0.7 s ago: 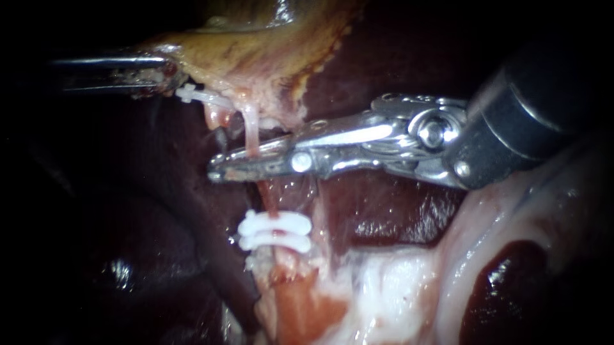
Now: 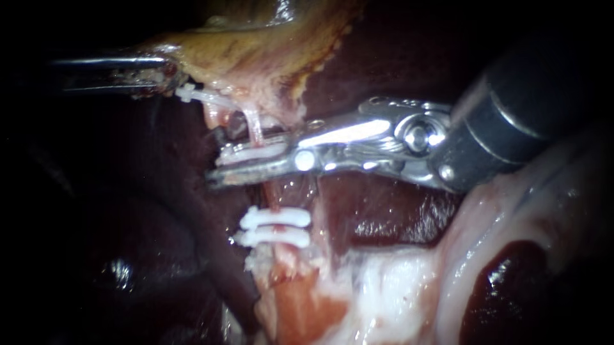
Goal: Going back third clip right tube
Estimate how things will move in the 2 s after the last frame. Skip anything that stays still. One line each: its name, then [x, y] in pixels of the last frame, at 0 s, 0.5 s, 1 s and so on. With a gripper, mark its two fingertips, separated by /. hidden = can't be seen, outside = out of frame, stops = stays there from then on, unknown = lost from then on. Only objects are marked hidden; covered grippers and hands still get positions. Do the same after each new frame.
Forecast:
white surgical clip: [252, 153] [258, 147] [259, 149] [261, 150] [282, 156]
yellowish gallbladder: [264, 46] [264, 46] [264, 47] [266, 48] [280, 53]
left gripper: [182, 65]/[178, 88] [182, 66]/[178, 89] [182, 68]/[178, 91] [185, 70]/[181, 94] [217, 87]/[214, 109]
right gripper: [221, 151]/[208, 179] [240, 133]/[237, 179] [332, 150]/[328, 214] [383, 151]/[386, 219] [384, 151]/[387, 221]

